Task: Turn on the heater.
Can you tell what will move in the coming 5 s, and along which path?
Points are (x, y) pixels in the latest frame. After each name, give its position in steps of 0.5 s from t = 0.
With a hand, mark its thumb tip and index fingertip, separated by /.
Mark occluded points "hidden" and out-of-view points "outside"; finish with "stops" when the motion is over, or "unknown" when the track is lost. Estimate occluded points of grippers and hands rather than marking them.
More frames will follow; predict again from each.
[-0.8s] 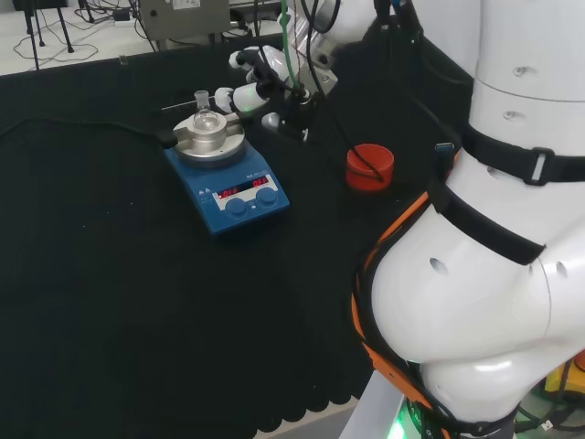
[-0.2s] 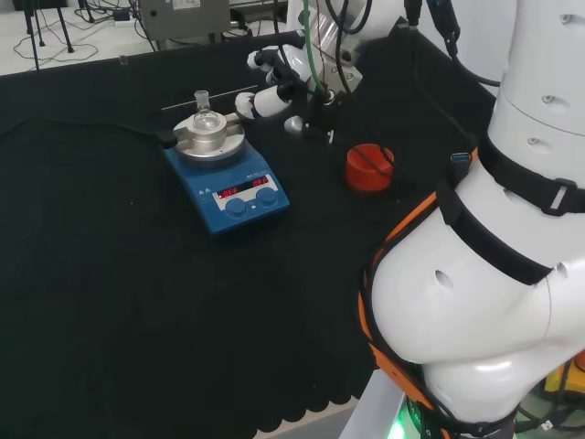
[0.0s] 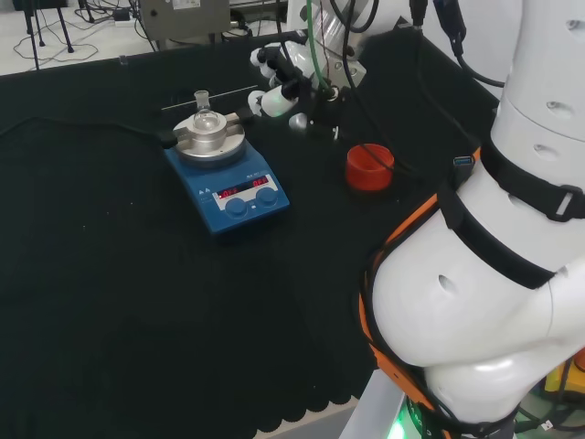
white and black robot hand: (254, 104)/(255, 59) (280, 129)/(269, 76) (290, 154)/(271, 106) (284, 165)/(264, 123) (276, 181)/(253, 150) (271, 194)/(246, 167) (266, 206)/(239, 185) (261, 215)/(233, 198) stops

